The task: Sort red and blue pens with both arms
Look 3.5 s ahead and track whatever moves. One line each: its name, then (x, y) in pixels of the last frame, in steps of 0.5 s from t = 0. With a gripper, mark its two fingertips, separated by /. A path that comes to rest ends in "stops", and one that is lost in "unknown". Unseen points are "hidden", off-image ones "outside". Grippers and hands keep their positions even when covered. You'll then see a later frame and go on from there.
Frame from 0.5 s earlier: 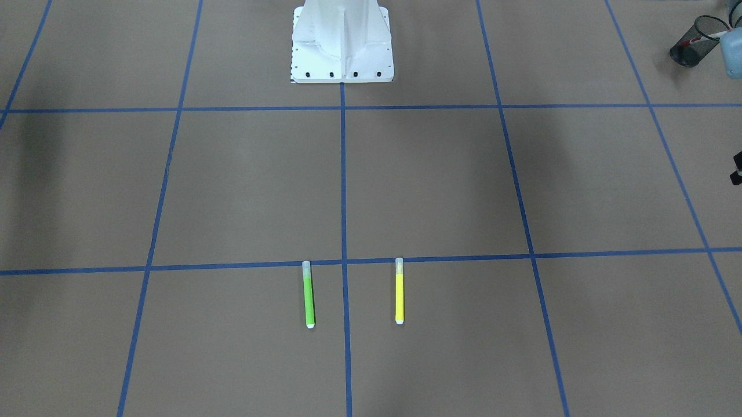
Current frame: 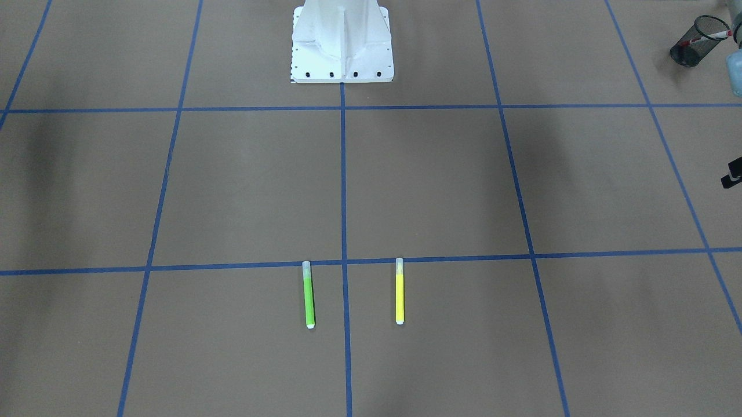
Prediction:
robot's left gripper: outside/(723, 186) outside/(727, 180) outside/(734, 180) outside/(736, 180) outside/(737, 180) outside outside outside

